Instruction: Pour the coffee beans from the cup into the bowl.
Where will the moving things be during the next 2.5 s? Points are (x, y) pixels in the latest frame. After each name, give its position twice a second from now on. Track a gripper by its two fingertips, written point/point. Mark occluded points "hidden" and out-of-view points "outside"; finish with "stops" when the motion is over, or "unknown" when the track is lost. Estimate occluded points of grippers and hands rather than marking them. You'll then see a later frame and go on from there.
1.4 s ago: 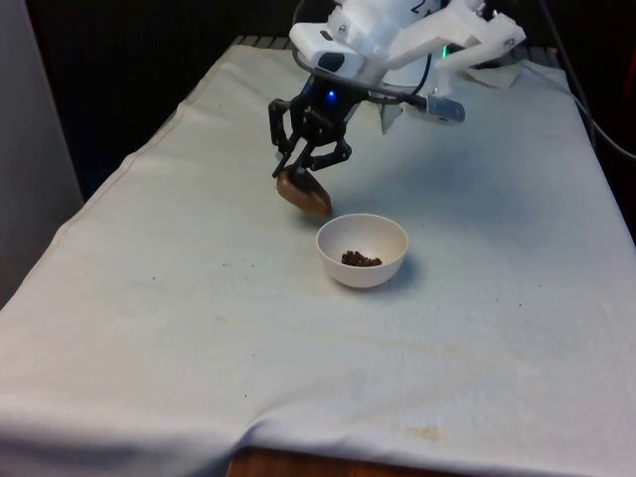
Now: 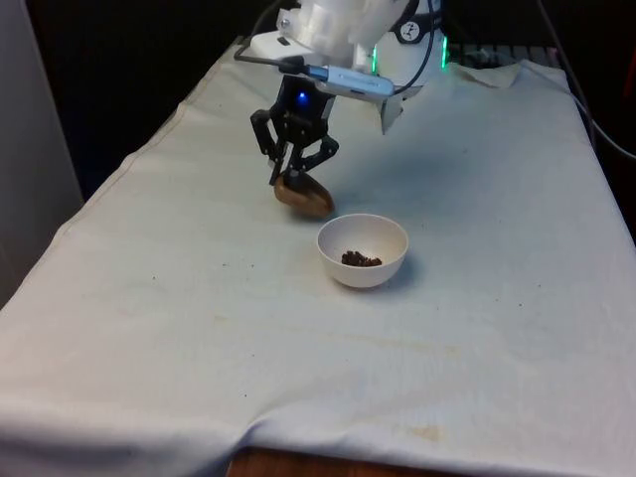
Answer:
brown wooden cup: (304, 195) (302, 196) (301, 199) (300, 203) stops
black robot gripper: (272, 184)/(291, 182) (269, 186)/(287, 185) (267, 189)/(288, 188) (265, 192)/(289, 191) (262, 195)/(289, 194) (246, 186)/(304, 192)

